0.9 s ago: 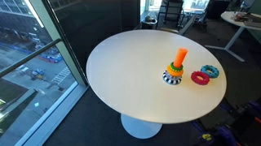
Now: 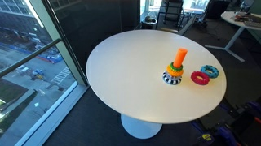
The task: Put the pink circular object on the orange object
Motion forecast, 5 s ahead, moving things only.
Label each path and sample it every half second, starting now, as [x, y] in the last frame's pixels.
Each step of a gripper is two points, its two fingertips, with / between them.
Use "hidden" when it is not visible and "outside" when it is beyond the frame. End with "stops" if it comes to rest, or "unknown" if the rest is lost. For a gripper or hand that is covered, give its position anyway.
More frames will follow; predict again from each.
gripper: outside outside/[259, 22] [256, 35]/[243, 40] [238, 48]/[226, 54] [230, 52]/[219, 59] [224, 56]/[214, 63] [214, 65]/[205, 72] [206, 70]/[198, 77] [203, 76]/[196, 82] [201, 77]/[194, 84] [198, 80]/[194, 83]

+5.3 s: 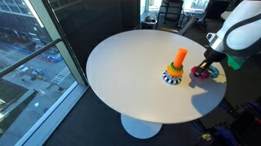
pink ring: [200, 73] [201, 60] [202, 47] [202, 36] [193, 41] [186, 45] [184, 46] [185, 48] [186, 51] [182, 58] [179, 63]
gripper: [198, 74]/[195, 77] [203, 60]/[201, 62] [207, 45]/[204, 47] [200, 38]/[197, 40] [190, 44]/[187, 46] [183, 47]/[180, 49] [181, 48]/[178, 49] [182, 49]/[178, 51] [185, 51]/[182, 53] [190, 49]/[181, 53] [200, 46]/[190, 52]

